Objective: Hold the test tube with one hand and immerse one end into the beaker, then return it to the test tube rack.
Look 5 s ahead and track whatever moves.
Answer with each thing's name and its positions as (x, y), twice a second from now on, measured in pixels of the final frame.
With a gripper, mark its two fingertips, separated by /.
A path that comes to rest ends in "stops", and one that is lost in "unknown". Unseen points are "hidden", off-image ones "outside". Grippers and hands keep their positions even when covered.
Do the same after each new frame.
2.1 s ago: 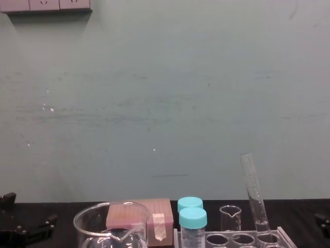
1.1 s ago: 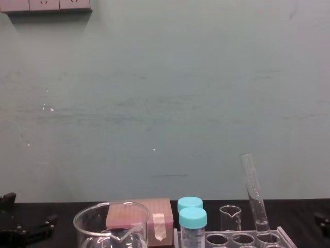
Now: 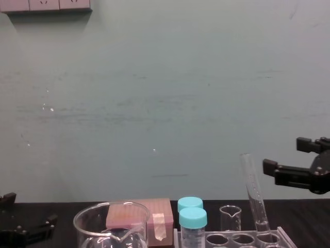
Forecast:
glass test tube: (259, 215) (259, 215) (259, 215) (259, 215) (259, 215) (260, 215) (261, 214) (263, 213) (263, 212) (264, 197) (266, 174)
right gripper: (265, 166)/(298, 144) (243, 175)/(275, 153) (230, 182)/(261, 162) (226, 190)/(257, 170) (225, 191)/(256, 172) (226, 190)/(255, 172) (232, 187)/(248, 175) (235, 184)/(245, 177) (236, 181)/(245, 175) (238, 166)/(247, 160) (242, 142)/(251, 137)

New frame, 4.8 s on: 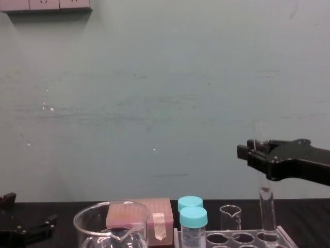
glass test tube: (265, 183) (269, 160) (272, 152) (280, 147) (282, 146) (278, 147) (265, 139) (248, 132) (227, 127) (205, 125) (182, 124)
right gripper: (239, 151)/(249, 146) (245, 129)/(255, 123) (249, 119)/(259, 115) (258, 113)/(268, 110) (260, 112)/(270, 108) (255, 114)/(265, 110) (243, 106)/(252, 102) (226, 100)/(235, 97) (205, 96)/(213, 92) (182, 93)/(189, 90) (157, 91)/(165, 87)

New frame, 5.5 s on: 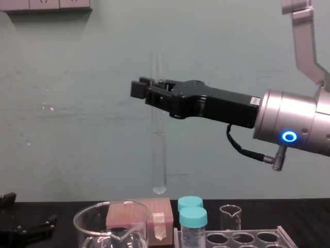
glass test tube: (158, 123) (136, 126) (122, 137) (119, 154) (117, 166) (115, 178) (114, 187) (115, 192) (116, 197) stops
right gripper: (133, 89)/(141, 85) (108, 91)/(116, 86) (92, 100)/(101, 95) (89, 118)/(98, 112) (87, 130)/(96, 124) (86, 142)/(94, 136) (85, 151)/(94, 145) (86, 156)/(94, 150) (87, 161)/(95, 155) stops

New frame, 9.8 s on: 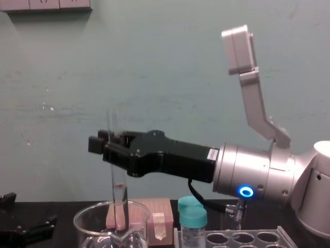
glass test tube: (119, 179) (137, 135) (181, 129) (226, 123) (253, 143) (255, 163) (256, 159) (263, 161) (270, 173) (267, 187) (264, 200)
right gripper: (91, 144)/(99, 138) (110, 98)/(119, 93) (155, 92)/(164, 88) (200, 86)/(209, 83) (227, 107)/(236, 103) (230, 128)/(239, 123) (232, 124)/(242, 120) (239, 125)/(248, 121) (246, 135)/(255, 132) (243, 151)/(252, 147) (239, 165)/(247, 161)

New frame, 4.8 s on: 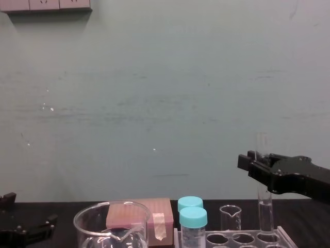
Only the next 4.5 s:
glass test tube: (265, 196) (264, 205) (263, 210) (262, 212) (261, 214) stops
right gripper: (240, 161)/(249, 157) (238, 171)/(246, 166) (236, 176)/(245, 171) (233, 177)/(247, 170) (230, 178)/(251, 168) (228, 174)/(255, 161) (231, 145)/(261, 133) (248, 138)/(279, 125) (284, 164)/(316, 148) (297, 182)/(329, 164)

